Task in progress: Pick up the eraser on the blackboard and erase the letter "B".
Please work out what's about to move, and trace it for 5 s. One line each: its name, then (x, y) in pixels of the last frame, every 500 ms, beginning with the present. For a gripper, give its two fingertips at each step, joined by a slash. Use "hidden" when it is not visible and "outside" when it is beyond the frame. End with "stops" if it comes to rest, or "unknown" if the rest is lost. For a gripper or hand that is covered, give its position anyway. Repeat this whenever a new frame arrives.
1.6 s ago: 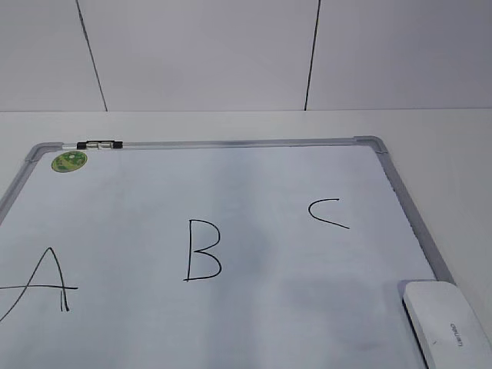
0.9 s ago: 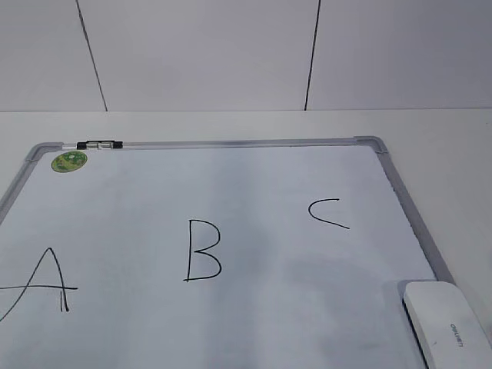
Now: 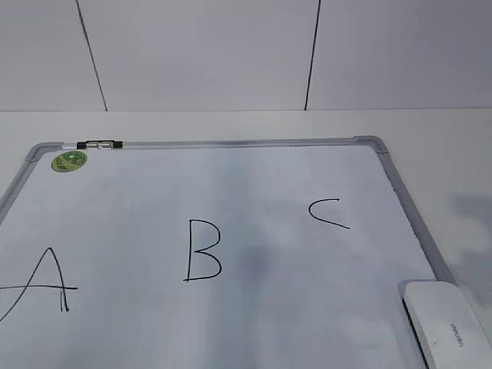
robot's left gripper: outside outside outside outside outside/(18, 212) (10, 221)/(29, 222) (10, 221)/(28, 223) (5, 222)/(24, 222) (13, 211)/(32, 210) (5, 207)/(23, 207) outside/(15, 209)

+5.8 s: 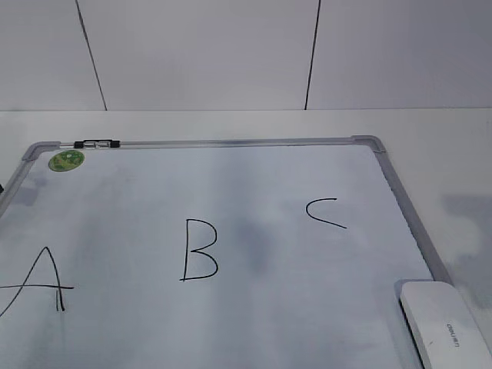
white whiteboard eraser: (447, 332) (447, 332) (447, 332) (447, 332) (447, 332) (447, 332) (447, 332) (449, 330) (429, 312) (359, 269) (288, 226)
robot's left gripper: (6, 219)/(24, 219) (13, 220)/(21, 220) (16, 220)/(19, 220) stops
robot's right gripper: outside outside outside outside (447, 354)/outside (421, 343)/(481, 339) (414, 348)/(471, 344) (420, 350)/(468, 346) (422, 338)/(471, 333) (373, 253)/(418, 248) (264, 222)/(302, 206)

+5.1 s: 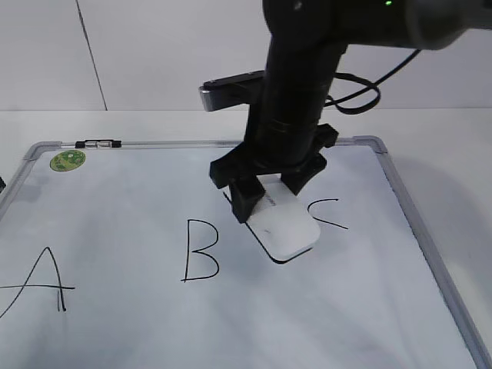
white whiteboard eraser: (271, 215) (211, 258) (196, 271) (197, 270) (237, 234) (234, 226) (174, 240) (174, 239) (217, 206) (242, 187) (226, 210)
robot's right gripper: (244, 214)/(280, 198) (179, 249)/(213, 227) (165, 281)/(198, 254) (174, 275)/(207, 250) (226, 225)/(258, 213) (217, 224)/(248, 208) (140, 251)/(173, 229) (151, 240)/(185, 222) (217, 195)/(247, 186) (225, 177)/(257, 169) (166, 236)/(204, 216)

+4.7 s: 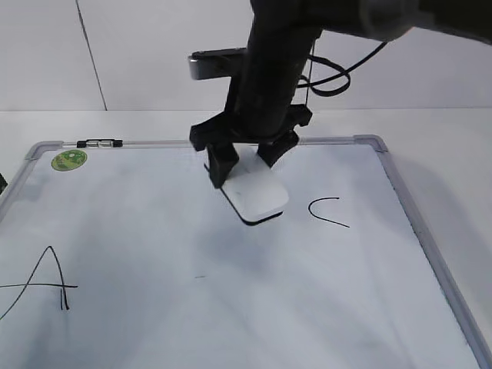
white whiteboard eraser: (247, 183) (215, 226) (183, 269) (168, 275) (170, 253) (203, 222) (237, 221) (231, 244) (197, 267) (181, 273) (197, 239)
robot's right gripper: (220, 175)/(255, 165) (143, 276)/(183, 249) (145, 296)/(181, 267) (139, 289)/(173, 261) (148, 260)/(180, 237) (189, 220)/(219, 205) (219, 218)/(248, 201) (212, 251)/(239, 227) (164, 294)/(189, 261) (164, 286)/(188, 255) (174, 254)/(200, 231)

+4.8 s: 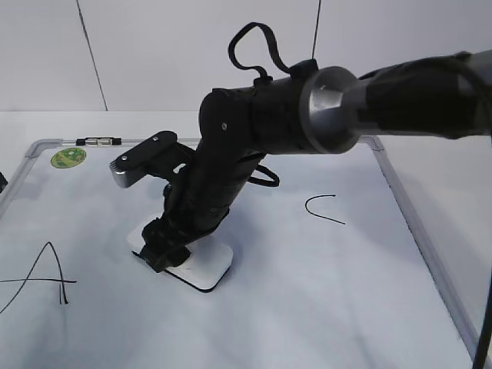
white whiteboard eraser: (180, 254) (232, 209) (259, 210) (296, 152) (346, 113) (370, 140) (395, 168) (400, 191) (394, 208) (392, 208) (394, 204)
robot's right gripper: (168, 269)/(193, 241) (217, 220)/(243, 204) (237, 212)/(264, 198) (269, 155)/(300, 140) (321, 106)/(359, 99) (380, 133)/(422, 127) (380, 179)/(422, 174) (364, 184)/(403, 180) (368, 203)/(406, 198) (362, 204)/(399, 200) (368, 201)/(406, 199)

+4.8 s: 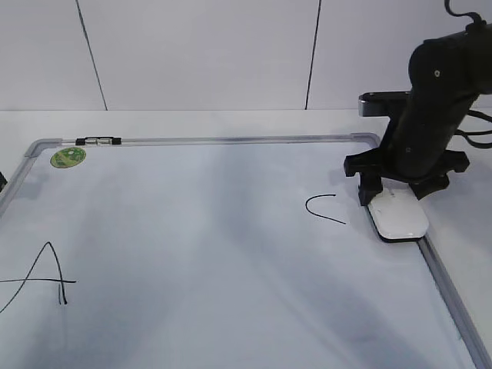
robot's right gripper: (368, 201)/(405, 199) (372, 200)/(409, 196) (372, 200)/(410, 196) (372, 200)/(411, 196) (370, 207)/(409, 204) (362, 209)/(399, 204) (361, 209)/(399, 206) (360, 217)/(403, 214) (365, 212)/(415, 207) (372, 172)/(418, 167) (371, 140)/(416, 138)

